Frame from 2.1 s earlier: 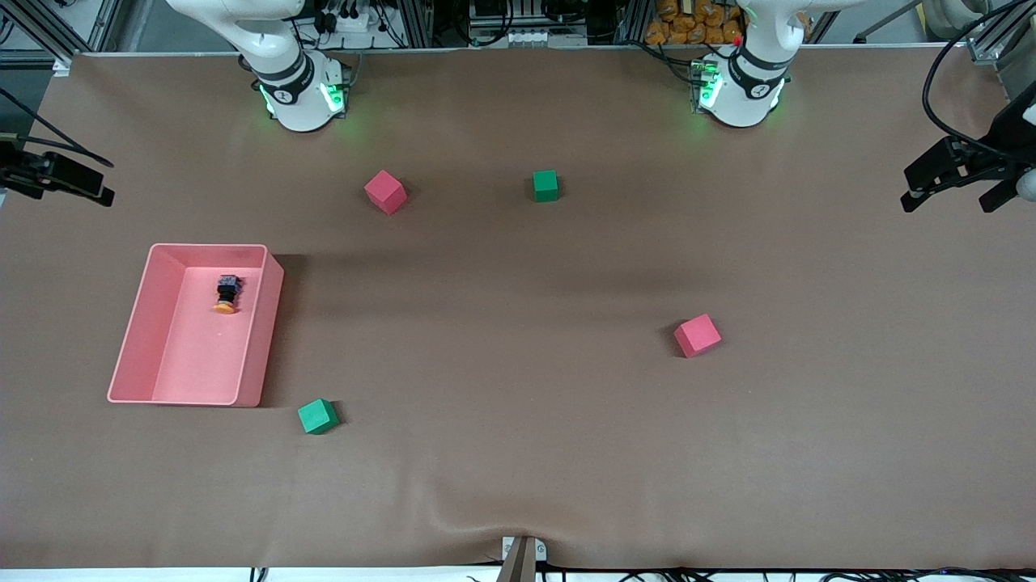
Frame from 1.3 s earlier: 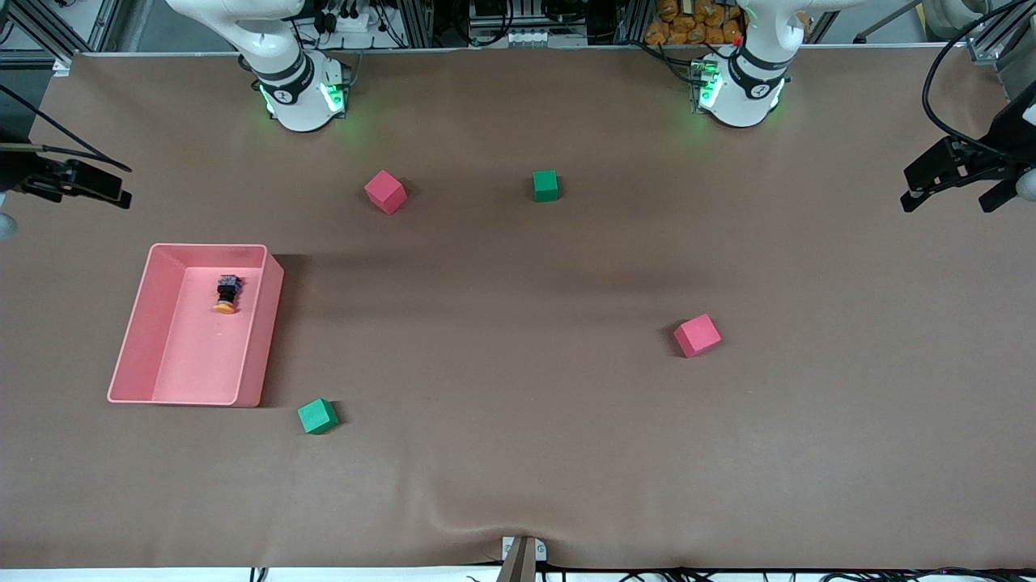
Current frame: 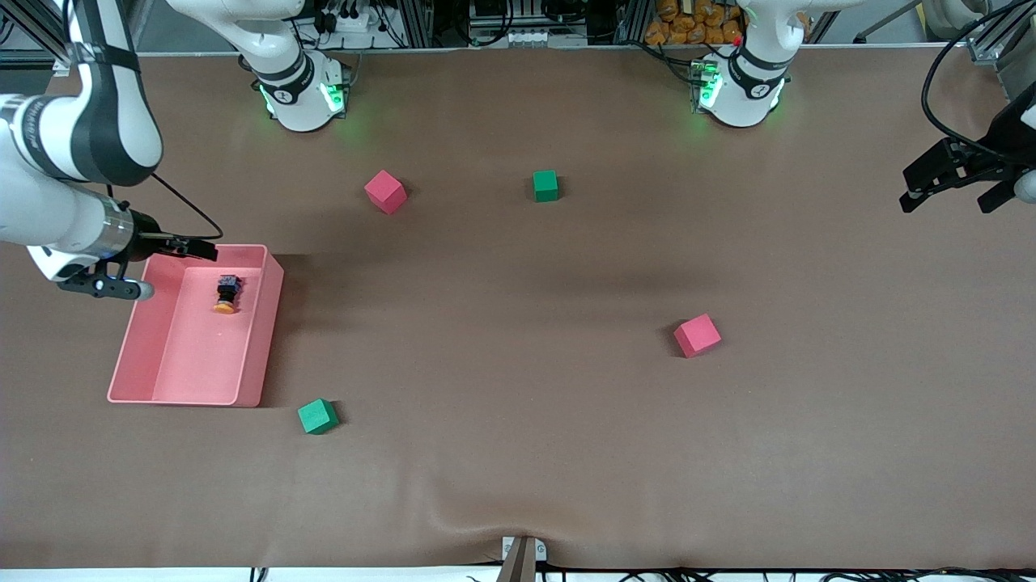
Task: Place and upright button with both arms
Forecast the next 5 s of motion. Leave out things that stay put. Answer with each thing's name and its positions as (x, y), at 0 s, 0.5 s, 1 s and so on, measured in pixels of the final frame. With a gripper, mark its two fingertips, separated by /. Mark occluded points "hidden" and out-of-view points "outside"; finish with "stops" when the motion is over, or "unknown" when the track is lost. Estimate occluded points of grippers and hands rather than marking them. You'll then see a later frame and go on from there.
robot's right gripper: (166, 249)/(213, 255) (175, 268)/(218, 271) (191, 284)/(233, 286) (194, 286)/(234, 287) (206, 282)/(245, 283) (212, 281)/(250, 282) (214, 280)/(251, 281) (223, 283)/(241, 283) stops

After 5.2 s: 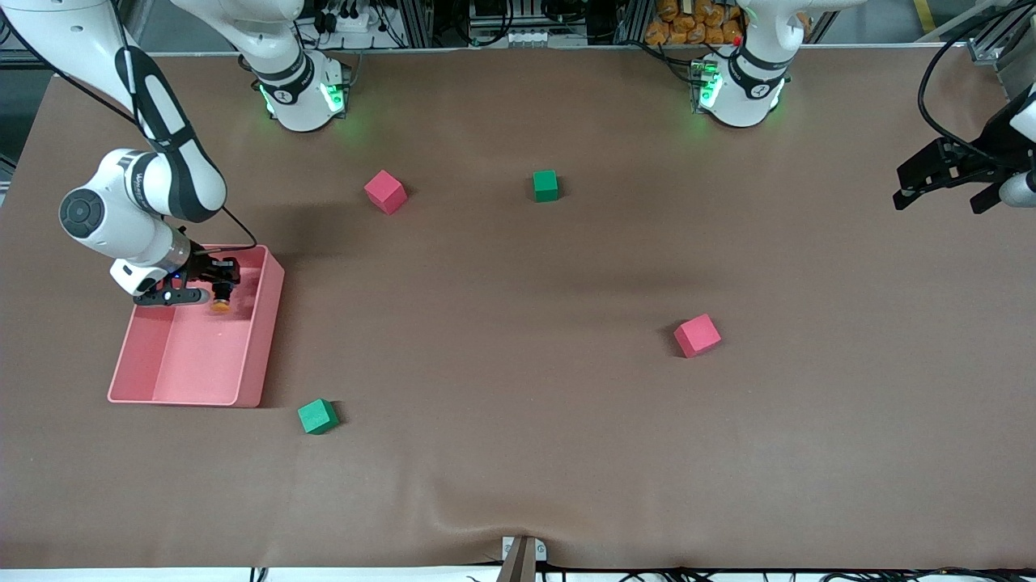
black push button with orange cap: (223, 289) (220, 286) (217, 283) (214, 280) (315, 282) (437, 302) (517, 308) (562, 300) stops
robot's left gripper: (899, 205)/(971, 207) (899, 205)/(971, 208) (899, 205)/(971, 208) (898, 206)/(970, 208) (897, 208)/(968, 210) (896, 208)/(967, 211) (893, 212)/(963, 214) (892, 212)/(963, 215) (890, 212)/(961, 215) (872, 227)/(939, 231) (815, 240)/(879, 250)
robot's right gripper: (217, 280)/(235, 279) (214, 281)/(232, 280) (208, 280)/(227, 277) (204, 267)/(225, 261) (306, 264)/(328, 253) (425, 297)/(447, 292) (526, 297)/(546, 296) (552, 289)/(570, 286) (540, 294)/(574, 290) (538, 305)/(581, 301) (484, 342)/(533, 340)

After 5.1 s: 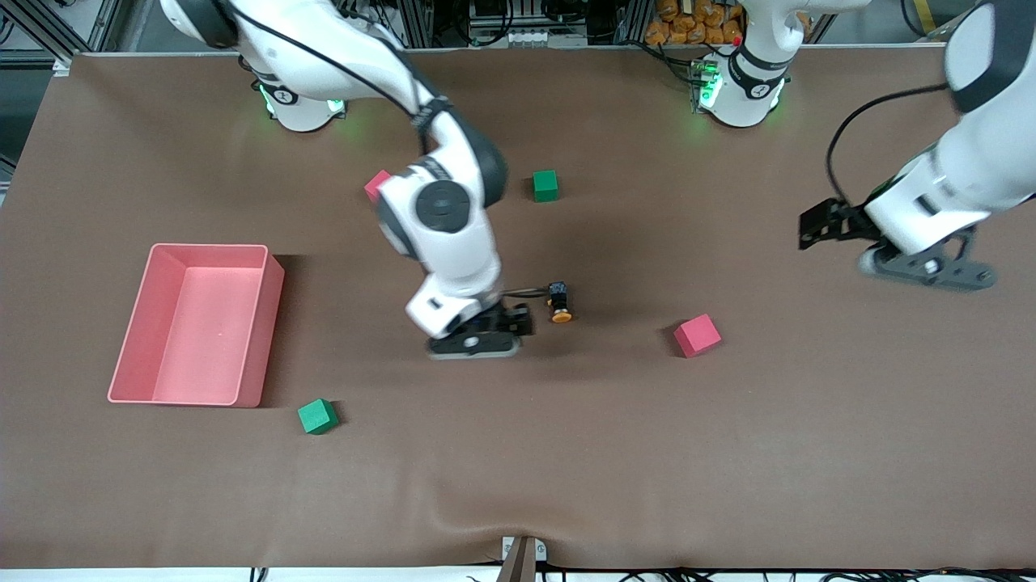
robot's left gripper: (802, 246)/(865, 257) (718, 268)/(776, 278) (631, 275)/(686, 278) (577, 304)/(628, 300) (532, 309)/(576, 301) (538, 313)/(581, 301) (535, 308)/(577, 299) (536, 306)/(577, 296) (535, 304)/(573, 295) (541, 302)/(575, 294) (544, 303)/(569, 297)
robot's right gripper: (463, 346)/(514, 343) (303, 376)/(359, 374) (170, 371)/(232, 368) (100, 352)/(163, 343) (90, 351)/(150, 341) (90, 350)/(150, 341) (91, 350)/(151, 341) (91, 350)/(151, 341) (92, 350)/(152, 340) (93, 350)/(153, 340) (69, 319)/(131, 312)

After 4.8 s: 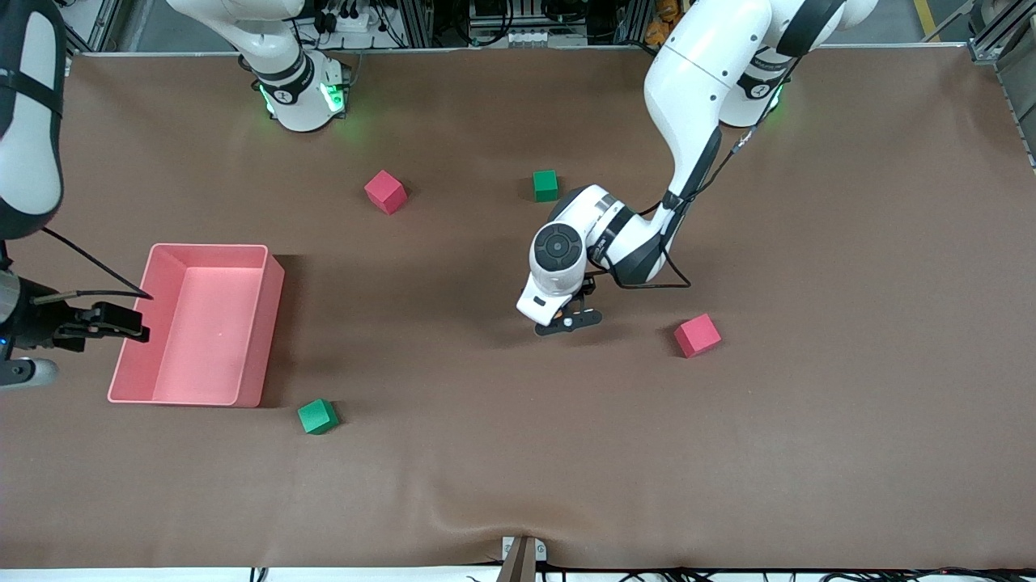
black push button with orange cap: hidden hidden hidden hidden (541, 291) (539, 275) (535, 251) (528, 249) (522, 253) (527, 259) (530, 263)
robot's left gripper: (542, 303)/(572, 296) (544, 302)/(568, 297) (546, 302)/(565, 298) (544, 306)/(562, 301) (529, 291)/(548, 284) (528, 280)/(546, 270) (523, 254)/(540, 243) (523, 254)/(540, 242) (513, 266)/(530, 258) (519, 270)/(536, 262) (522, 272)/(539, 264)
robot's right gripper: (84, 345)/(144, 336) (56, 264)/(120, 258) (72, 214)/(136, 206) (32, 169)/(99, 166) (25, 166)/(91, 168) (36, 167)/(100, 171) (42, 182)/(105, 186) (59, 196)/(124, 197) (40, 181)/(105, 189) (17, 171)/(86, 182) (22, 186)/(90, 189)

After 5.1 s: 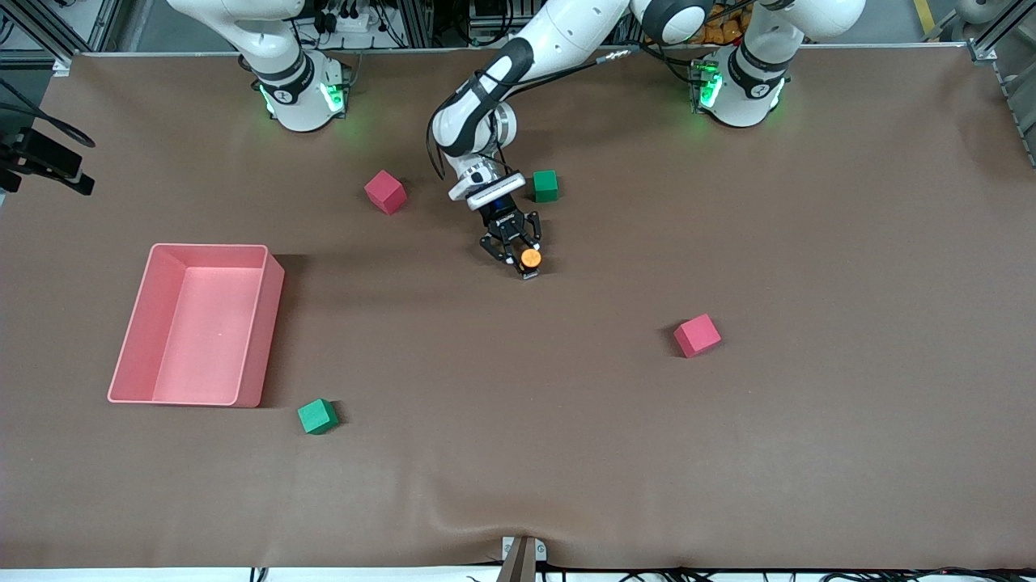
robot's left gripper: (522, 272)/(539, 264) (523, 274)/(539, 265) (515, 275)/(543, 259) (504, 269)/(539, 250) (492, 242)/(528, 220) (499, 231)/(540, 203) (556, 228)/(609, 200) (671, 235)/(738, 215) (826, 252)/(900, 244) (878, 218)/(948, 212) (902, 212)/(970, 204)

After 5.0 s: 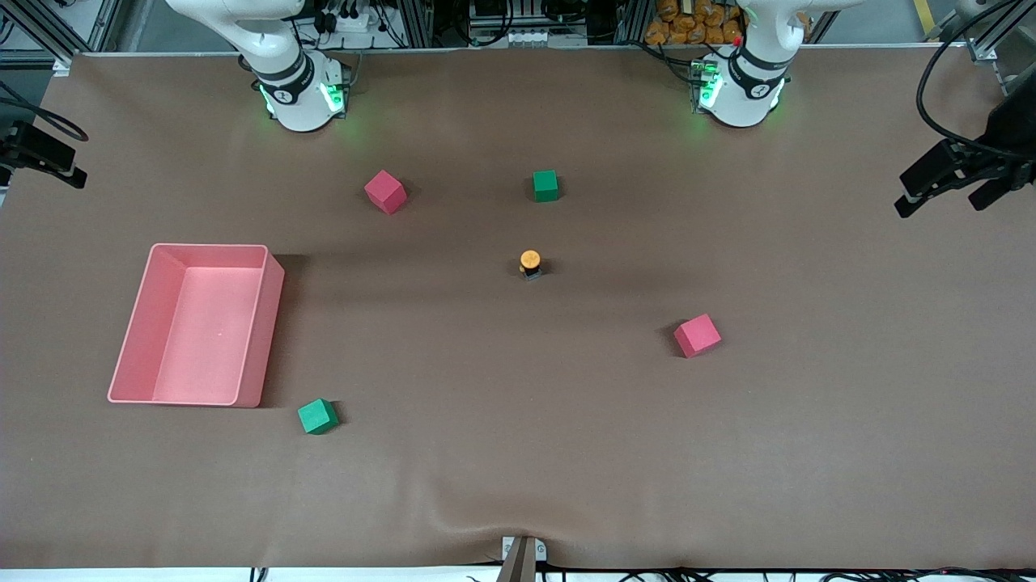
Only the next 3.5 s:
robot's left gripper: (902, 212)/(970, 204) (904, 222)/(973, 214) (903, 224)/(972, 217) (939, 234)/(1008, 228) (932, 219)/(1001, 213) (921, 219)/(991, 214) (915, 219)/(985, 215) (894, 215)/(964, 213)

